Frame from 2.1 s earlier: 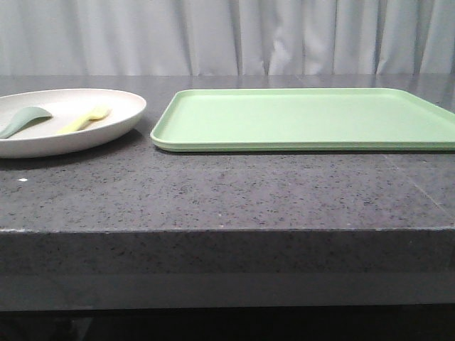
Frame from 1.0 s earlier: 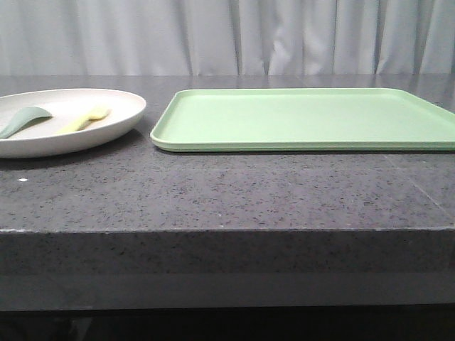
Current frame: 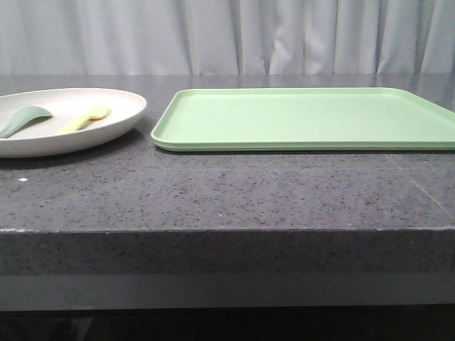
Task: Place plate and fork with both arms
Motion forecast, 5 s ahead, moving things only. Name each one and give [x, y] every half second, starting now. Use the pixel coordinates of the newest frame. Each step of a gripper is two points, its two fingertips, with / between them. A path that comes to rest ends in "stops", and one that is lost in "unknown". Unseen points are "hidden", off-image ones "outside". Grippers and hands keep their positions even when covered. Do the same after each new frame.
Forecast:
white round plate: [61, 122] [61, 122] [61, 122] [61, 122] [61, 122] [61, 122] [61, 122] [57, 121] [63, 109] [94, 64] [235, 63]
yellow plastic fork: [84, 119] [84, 119] [84, 119] [84, 119] [84, 119] [84, 119] [83, 119] [78, 119] [83, 110] [120, 62] [257, 65]
grey-green spoon: [23, 121] [23, 121] [23, 121] [23, 121] [23, 121] [23, 121] [22, 121] [20, 117] [25, 104] [59, 63] [198, 63]
robot's left gripper: outside outside outside outside outside outside outside outside outside outside [150, 59]/[152, 58]

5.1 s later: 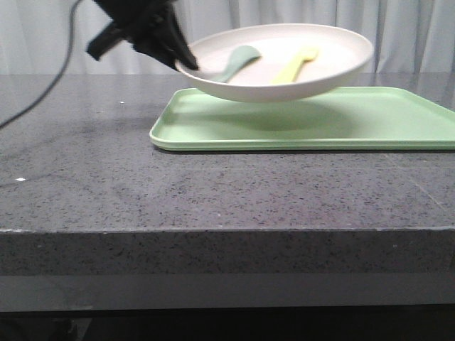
white round plate: [275, 63] [306, 96] [306, 97] [304, 107] stops
yellow plastic fork: [295, 65] [322, 100] [321, 102] [322, 108] stops
grey-green spoon: [237, 63] [267, 95] [267, 96] [268, 104] stops
robot's left gripper: [186, 66]/[188, 65] [218, 96]/[220, 94] [217, 97]/[219, 96] [211, 97]/[230, 84] [197, 42]/[200, 41] [127, 18]/[127, 18] outside outside outside stops
robot's right gripper: outside outside outside outside outside outside outside outside outside/[401, 7] [316, 62]/[353, 73] [299, 91]/[335, 100]

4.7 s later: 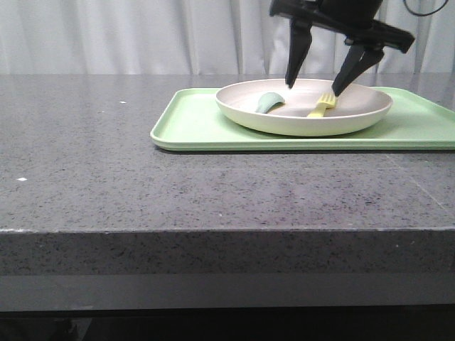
yellow plastic fork: [322, 108] [322, 108] [318, 109] [328, 85] [430, 54] [419, 98] [415, 119] stops
robot's right gripper: [301, 74]/[337, 84] [299, 99]/[336, 108] [315, 105]/[324, 108] [325, 82]/[333, 84] [429, 52]/[437, 53] [419, 99]/[427, 100] [410, 105]/[433, 107] [454, 25]/[454, 26] outside outside outside

